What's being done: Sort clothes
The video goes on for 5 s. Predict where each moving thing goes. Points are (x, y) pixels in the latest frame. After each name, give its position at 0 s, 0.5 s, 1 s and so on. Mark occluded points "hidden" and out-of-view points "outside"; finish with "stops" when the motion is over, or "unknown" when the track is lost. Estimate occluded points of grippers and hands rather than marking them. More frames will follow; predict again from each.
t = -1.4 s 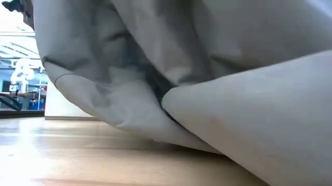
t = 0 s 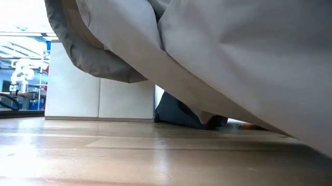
grey and dark teal fabric garment: (213, 54) (213, 55) (213, 56) (213, 57) (213, 60) (215, 61) (222, 57) (228, 54) (213, 57) (213, 59) (229, 61)

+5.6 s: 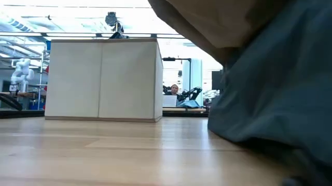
grey and dark teal fabric garment: (272, 70) (272, 70) (272, 70) (273, 69) (274, 69) (274, 69) (273, 69) (267, 65) (234, 48) (197, 65) (197, 66)

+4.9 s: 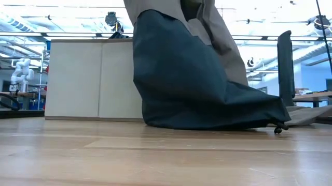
grey and dark teal fabric garment: (197, 66) (196, 67) (195, 67) (193, 67) (228, 54) (194, 48) (176, 47) (219, 55) (213, 57) (203, 67) (213, 78)

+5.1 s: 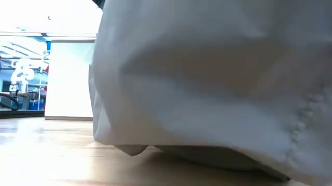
grey and dark teal fabric garment: (215, 80) (214, 85) (213, 91) (200, 93) (200, 93) (192, 93) (179, 93) (166, 93) stops

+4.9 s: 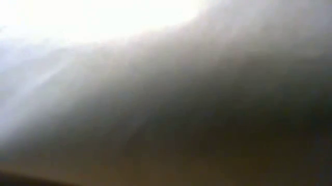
grey and dark teal fabric garment: (166, 93) (166, 93) (166, 93) (166, 93) (166, 93) (166, 93) (166, 93) (172, 93) (200, 93) (197, 93) (166, 93)

